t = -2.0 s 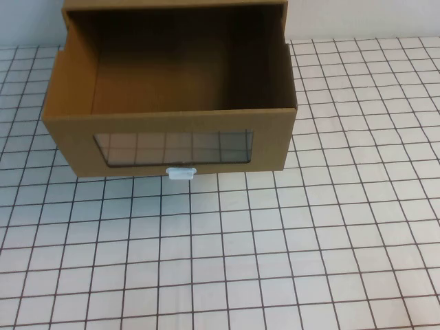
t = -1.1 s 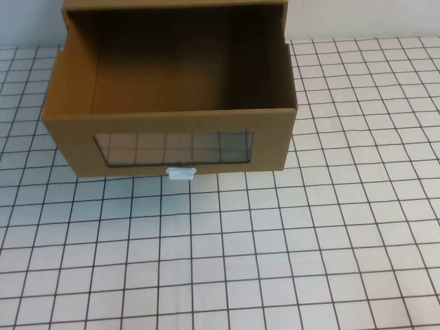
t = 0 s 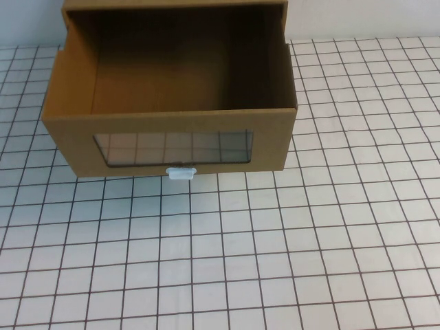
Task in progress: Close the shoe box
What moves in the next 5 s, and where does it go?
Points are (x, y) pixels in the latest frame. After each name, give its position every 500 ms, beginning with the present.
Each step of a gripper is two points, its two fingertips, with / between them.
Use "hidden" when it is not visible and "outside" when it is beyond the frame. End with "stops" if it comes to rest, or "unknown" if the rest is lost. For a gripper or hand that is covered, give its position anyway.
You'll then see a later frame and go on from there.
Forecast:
brown cardboard shoe box drawer: (172, 92) (172, 92) (172, 92) (172, 92) (172, 92) (172, 94) (174, 95) (179, 71) (181, 62) (181, 61) (179, 58)
robot's right gripper: outside outside outside outside (324, 170)/(324, 170) (200, 217)/(200, 217) (131, 191)/(132, 191) (152, 110)/(152, 110) (159, 97)/(159, 97) (164, 8)/(164, 8) (193, 83)/(193, 83)

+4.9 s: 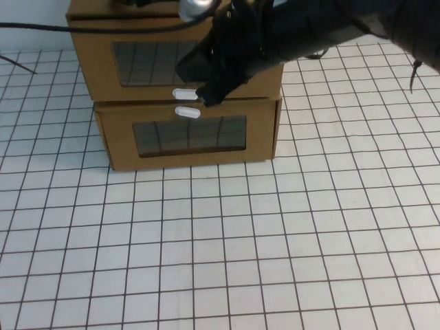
brown cardboard shoe box drawer: (179, 58) (179, 57) (180, 56) (179, 48) stops
robot's left gripper: outside outside outside outside outside outside outside outside (12, 296)/(12, 296) stops
robot's right gripper: (188, 72)/(188, 72) (208, 64)/(208, 64) (220, 63)/(220, 63) outside outside outside outside (415, 274)/(415, 274) (402, 329)/(402, 329) outside outside

